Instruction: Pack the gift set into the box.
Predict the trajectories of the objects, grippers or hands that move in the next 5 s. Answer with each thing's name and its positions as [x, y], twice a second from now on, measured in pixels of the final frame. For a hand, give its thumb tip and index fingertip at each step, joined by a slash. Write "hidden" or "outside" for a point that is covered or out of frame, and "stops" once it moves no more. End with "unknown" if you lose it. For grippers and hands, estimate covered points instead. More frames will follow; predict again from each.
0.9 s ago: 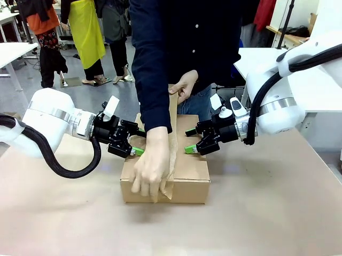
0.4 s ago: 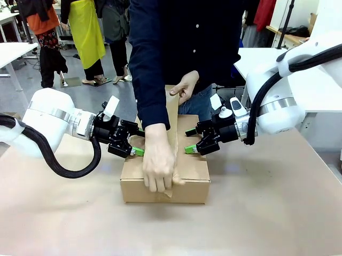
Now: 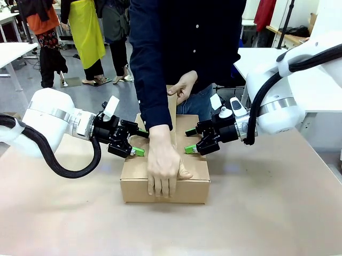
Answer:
brown packing tape strip: [167, 146] [166, 145] [166, 147] [166, 148] [166, 150] [166, 154] stops
brown packing tape roll: [170, 95] [166, 93] [167, 96] [168, 96] [168, 96] hidden hidden [184, 105] [198, 113] hidden hidden
hand on the left: [192, 176]/[172, 197] [190, 166]/[173, 193] [189, 164]/[173, 194] [188, 144]/[173, 173] [187, 125]/[173, 152] [183, 114]/[173, 138] [179, 101]/[172, 121] [178, 103]/[171, 115] [181, 110]/[172, 119] [169, 115]/[162, 123] outside
hand on the right: [168, 93]/[176, 104] [165, 98]/[173, 105] [166, 103]/[173, 108] [168, 101]/[174, 105] [169, 99]/[175, 103] [172, 108]/[176, 113] [171, 109]/[176, 115] [179, 104]/[184, 112] [197, 109]/[202, 117] [206, 117]/[210, 124] outside

